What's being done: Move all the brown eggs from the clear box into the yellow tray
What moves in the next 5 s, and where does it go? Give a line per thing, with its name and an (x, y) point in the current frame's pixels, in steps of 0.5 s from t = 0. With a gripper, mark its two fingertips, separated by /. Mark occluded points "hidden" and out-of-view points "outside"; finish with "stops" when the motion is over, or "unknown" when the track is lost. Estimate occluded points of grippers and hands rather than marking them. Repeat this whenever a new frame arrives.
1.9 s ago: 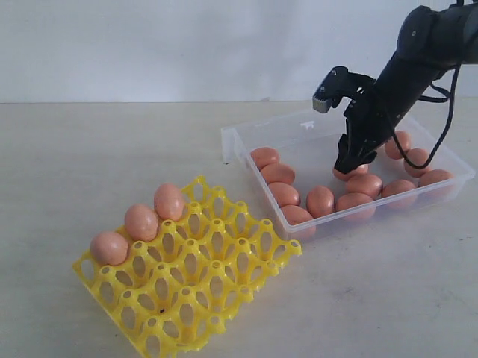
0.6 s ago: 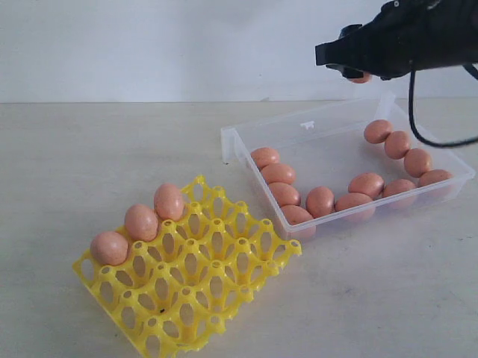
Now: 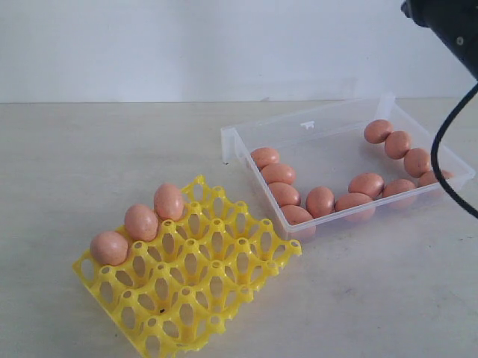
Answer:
brown egg: hidden hidden (169, 139) (193, 158) (202, 152) (199, 168) (197, 179) (194, 184) stops
robot's right gripper: outside (163, 31)/(185, 41) (136, 131)/(150, 141) (177, 159)/(196, 155) (188, 153)/(208, 144) (181, 179)/(199, 168) (182, 179)/(200, 170) (181, 178)/(202, 168) (180, 147)/(199, 141) (234, 121)/(234, 121) (399, 153)/(400, 153)

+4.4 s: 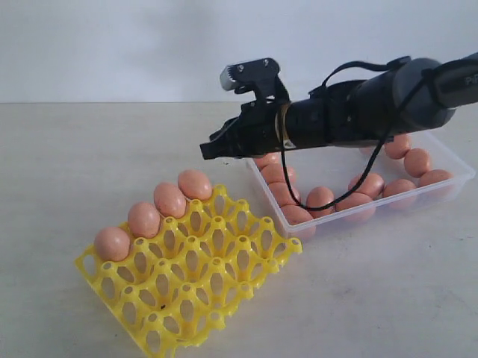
brown egg: (320, 201) (320, 201) (320, 201) (320, 201) (320, 201) (317, 206) (317, 208) (327, 158) (236, 137) (131, 160) (124, 261)
brown egg: (355, 207) (355, 207) (355, 207) (355, 207) (355, 207) (349, 213) (347, 215) (347, 215) (347, 215) (347, 215) hidden
brown egg: (366, 186) (366, 186) (366, 186) (366, 186) (366, 186) (367, 195) (367, 196) (367, 195) hidden hidden hidden
robot's right gripper: (213, 141)/(213, 141) (376, 121)/(377, 121) (387, 193)/(387, 193) (352, 188)/(353, 188) (320, 154)/(359, 157) (308, 186)/(344, 194) (302, 203)/(324, 206) (306, 169)/(328, 168) (319, 90)/(349, 85) (87, 146)/(113, 147) (106, 242)/(129, 235)

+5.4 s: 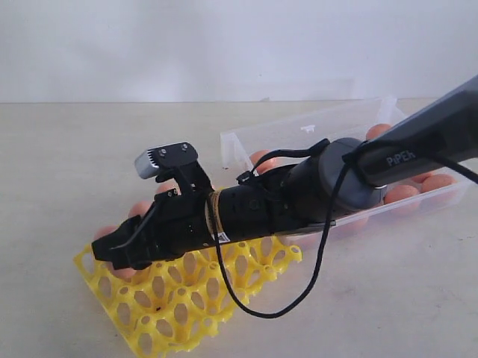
brown egg: (124, 261) (126, 252) (128, 251) (128, 259) (128, 266) stops
brown egg: (347, 215) (347, 215) (347, 215) (347, 215) (347, 215) (349, 215) (351, 214) (355, 213) (352, 197) (329, 138) (361, 55)
brown egg: hidden hidden (367, 195) (367, 195) (367, 195) (367, 195) (368, 194) (371, 193) (376, 189) (369, 189) (370, 190)
robot's right gripper: (97, 249)/(121, 236) (106, 256)/(127, 237) (100, 259)/(126, 234) (103, 207)/(131, 184) (334, 161)/(365, 142) (314, 176)/(333, 157) (323, 204)/(339, 185) (332, 226)/(346, 206) (338, 213)/(354, 196) (276, 124)/(301, 120) (352, 65)/(385, 66)

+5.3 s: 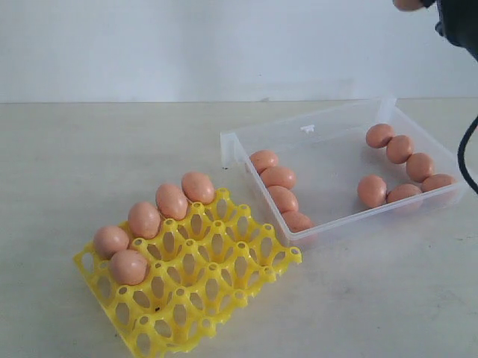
brown egg: (408, 1) (264, 91) (148, 174) (150, 217) (163, 231) (165, 234) (165, 236) (164, 239) stops
brown egg: (372, 191) (365, 194) (360, 196) hidden hidden hidden hidden hidden hidden (326, 219) (326, 219)
robot's right gripper: outside (216, 7)/(231, 22) (116, 163)/(139, 161) (126, 189)/(149, 186) (133, 226)/(156, 212) (140, 227)/(163, 213) (133, 226)/(157, 213) (135, 225)/(160, 214) (126, 235)/(165, 210) (305, 100)/(329, 79) (333, 188)/(350, 178)

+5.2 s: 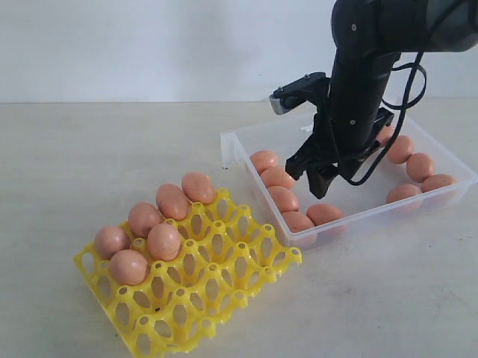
brown egg: (326, 219) (326, 219) (326, 219) (327, 219) (332, 221) (338, 222) (342, 201) (321, 78) (298, 115) (280, 77) (263, 10)
robot's right gripper: (316, 192)/(341, 175) (295, 182)/(333, 154) (297, 196)/(336, 170) (306, 213)/(343, 185) (306, 231)/(342, 205) (316, 229)/(337, 216) (320, 204)/(339, 190) (286, 20)/(317, 25) (290, 126)/(319, 126) (263, 22)/(291, 34) outside

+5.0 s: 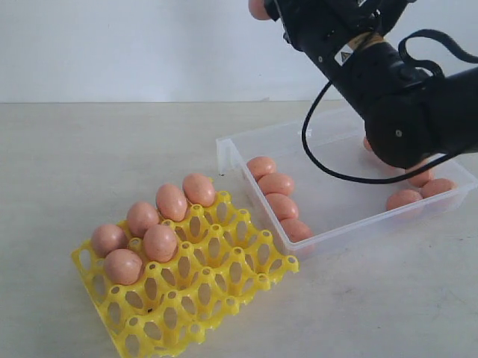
brown egg: (199, 189) (199, 189) hidden hidden (199, 189) (199, 189) (199, 189) (200, 188) (202, 186) (204, 183) (205, 182)
brown egg: (123, 266) (123, 266) (123, 266) (123, 266) (123, 266) (123, 266) (123, 266) (125, 263) (125, 258) (125, 252) (125, 250)
brown egg: (160, 242) (160, 242) (160, 242) (160, 242) (160, 242) (160, 242) (160, 242) (160, 241) (160, 237) (160, 233) (160, 232)
brown egg: (261, 6) (198, 65) (186, 194) (190, 194) (186, 205) (191, 205) (190, 208) (187, 216) hidden hidden hidden
yellow egg tray: (181, 268) (181, 268) (181, 268) (181, 268) (181, 268) (181, 268) (181, 268) (181, 267) (181, 263) (181, 259) (181, 258)
robot's right gripper: outside (137, 33)/(160, 34) (159, 199)/(172, 176) (170, 194)/(186, 176) (164, 204)/(180, 191) (171, 199)/(188, 186) (164, 204)/(182, 191) (166, 211)/(184, 200) (168, 219)/(186, 208) (161, 220)/(187, 204) (149, 218)/(187, 196)

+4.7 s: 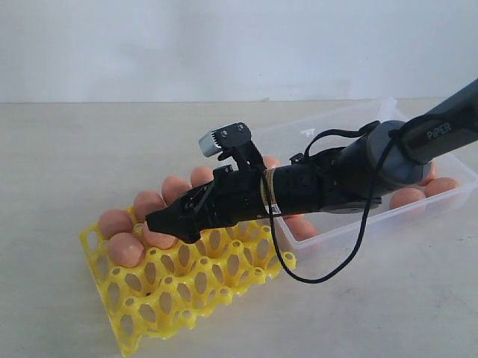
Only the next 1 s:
robot's right gripper: (151, 223)/(188, 201) (144, 185)/(185, 163) (196, 55)/(201, 54)

